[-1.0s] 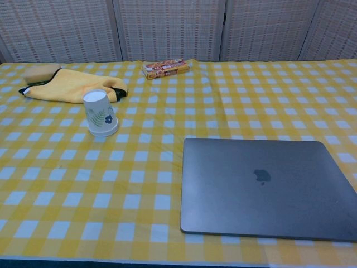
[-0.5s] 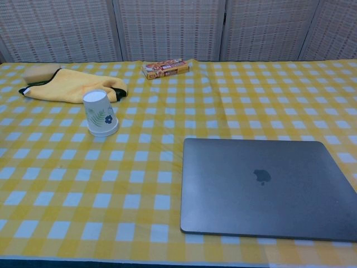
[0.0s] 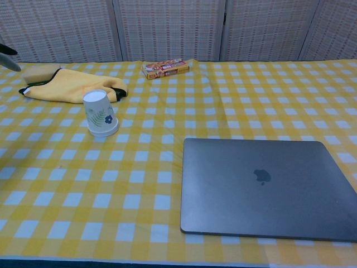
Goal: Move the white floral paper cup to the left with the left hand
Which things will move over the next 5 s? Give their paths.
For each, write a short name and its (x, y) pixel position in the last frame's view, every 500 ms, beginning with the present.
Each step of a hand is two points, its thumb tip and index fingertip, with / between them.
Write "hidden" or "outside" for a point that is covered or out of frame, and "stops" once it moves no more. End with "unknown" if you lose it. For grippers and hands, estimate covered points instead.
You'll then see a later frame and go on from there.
white paper cup with fern and blue flower: (100, 112) (100, 112) (100, 112) (100, 112) (100, 112) (99, 112) (103, 107) (109, 93) (103, 71) (76, 63) (52, 82)
white paper cup with mixed floral print: (101, 116) (101, 116) (101, 116) (101, 116) (101, 116) (100, 116) (104, 111) (112, 109) (118, 115) stops
left robot hand: (0, 103)/(20, 70) (35, 107)/(70, 72) (71, 102)/(100, 78) (72, 108)/(100, 87) (82, 107)/(104, 90) (83, 107)/(100, 92) (87, 101)/(104, 86) (92, 86)/(109, 70) (85, 64)/(103, 47) (56, 55)/(73, 37) (32, 77)/(48, 59)

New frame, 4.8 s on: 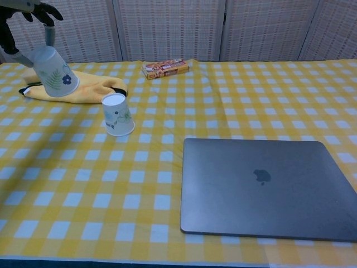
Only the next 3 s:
white paper cup with fern and blue flower: (55, 72) (49, 97) (64, 111) (70, 115) stops
left robot hand: (33, 66)/(50, 47) (30, 93)/(45, 75) (46, 107)/(61, 90) (54, 109)/(79, 83) (28, 86)/(62, 38) outside outside

